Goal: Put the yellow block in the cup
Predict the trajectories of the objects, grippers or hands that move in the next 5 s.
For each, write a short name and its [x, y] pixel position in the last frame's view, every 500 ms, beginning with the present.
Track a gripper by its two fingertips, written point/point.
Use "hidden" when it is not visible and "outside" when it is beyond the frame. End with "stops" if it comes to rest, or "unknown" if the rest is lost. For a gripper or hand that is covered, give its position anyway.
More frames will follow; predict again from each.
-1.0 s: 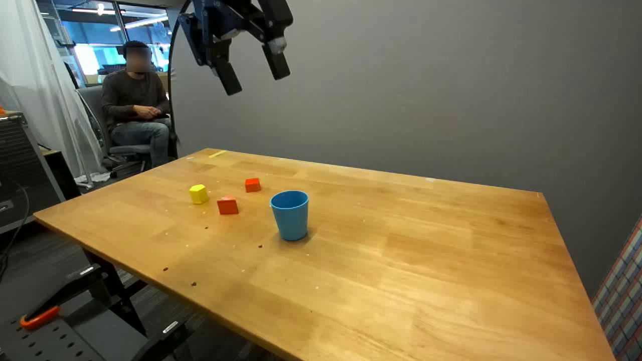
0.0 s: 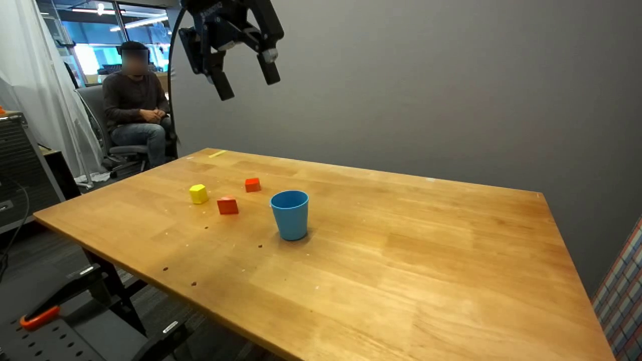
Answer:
yellow block: [199, 194] [199, 194] [199, 194] [199, 194] [199, 194] [203, 191] [219, 186] [247, 180] [276, 174] hidden hidden
gripper: [273, 83]/[230, 99] [247, 121]/[209, 129] [247, 156]/[212, 159] [235, 184]/[201, 182] [217, 191]/[182, 191] [214, 199]/[192, 201] [230, 182]/[215, 185] [269, 154]/[254, 157] [297, 174]/[280, 173] [295, 193]/[279, 188] [302, 188]/[270, 180]

